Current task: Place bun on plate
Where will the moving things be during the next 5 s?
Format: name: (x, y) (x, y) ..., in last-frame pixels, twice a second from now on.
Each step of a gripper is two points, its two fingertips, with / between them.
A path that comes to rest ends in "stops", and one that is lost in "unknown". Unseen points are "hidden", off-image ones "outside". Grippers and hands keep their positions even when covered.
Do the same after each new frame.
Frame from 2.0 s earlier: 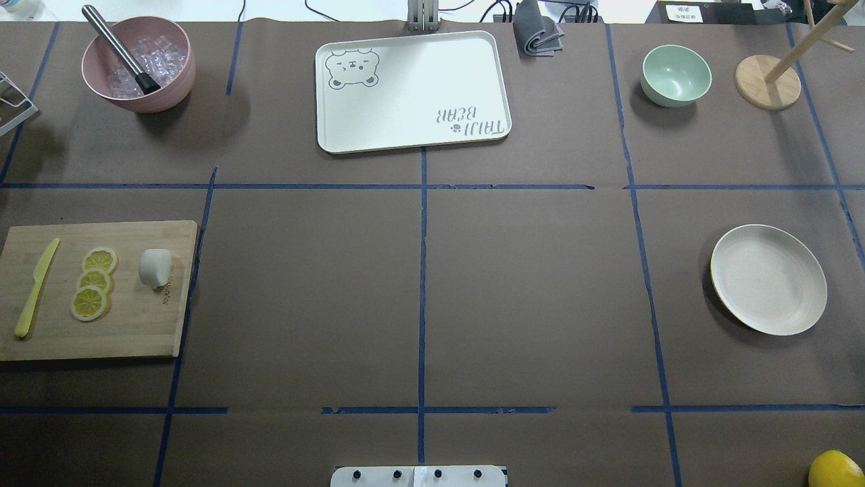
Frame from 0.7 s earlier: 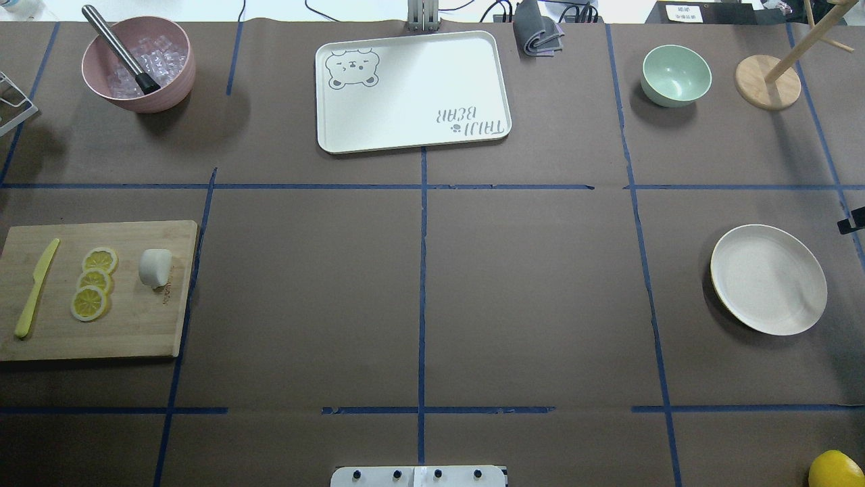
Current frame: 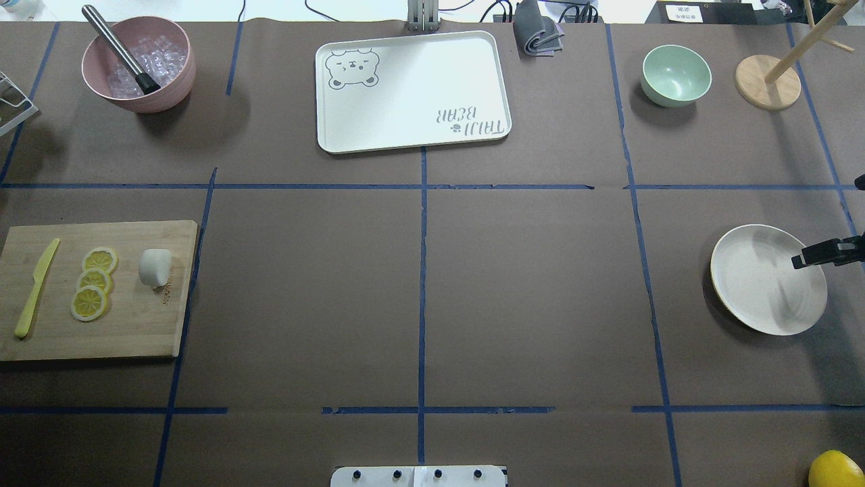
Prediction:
round white plate: (769, 279) (768, 279) (762, 278) (678, 246) (578, 229) (511, 241) (444, 254) (414, 260) stops
robot's right gripper: (796, 263)/(835, 260) (804, 275)/(831, 274) (808, 271)/(810, 271) (741, 236)/(743, 236) (598, 226)/(600, 227) (499, 240)/(501, 241) (467, 267)/(469, 267) (460, 257)/(490, 267) (535, 202)/(582, 214) (695, 165)/(744, 165) outside

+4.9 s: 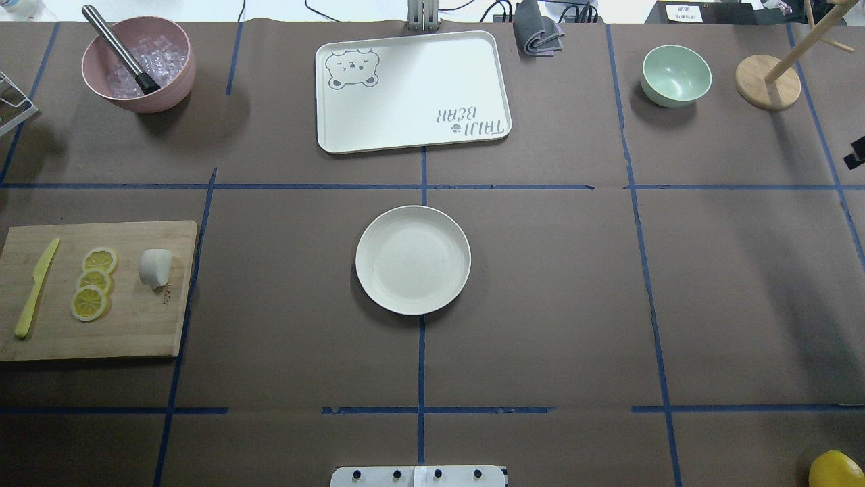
white bun: (155, 268) (155, 268) (155, 268) (155, 268) (155, 268) (155, 268) (155, 268) (187, 258) (320, 263) hidden (406, 283)
robot's left gripper: outside outside outside (33, 205)/(77, 215) (102, 248)/(151, 253) (125, 269)/(173, 274) (143, 271)/(166, 273) (182, 260)/(188, 261) (320, 267)/(327, 266) (411, 276)/(421, 275) (406, 282)/(430, 277)
robot's right gripper: (851, 164)/outside outside outside stops

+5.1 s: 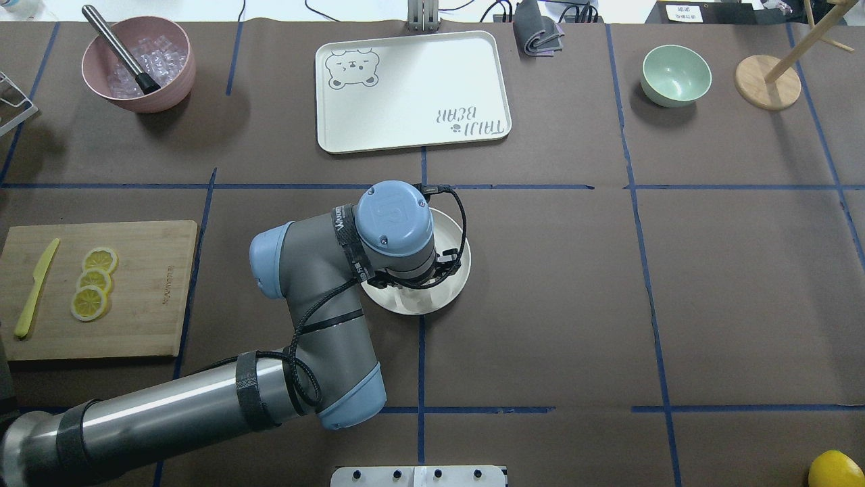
robot's left gripper: (403, 282)/(432, 277) (389, 278)/(440, 271) (303, 262)/(356, 265) (116, 218)/(170, 235) outside outside outside outside outside stops

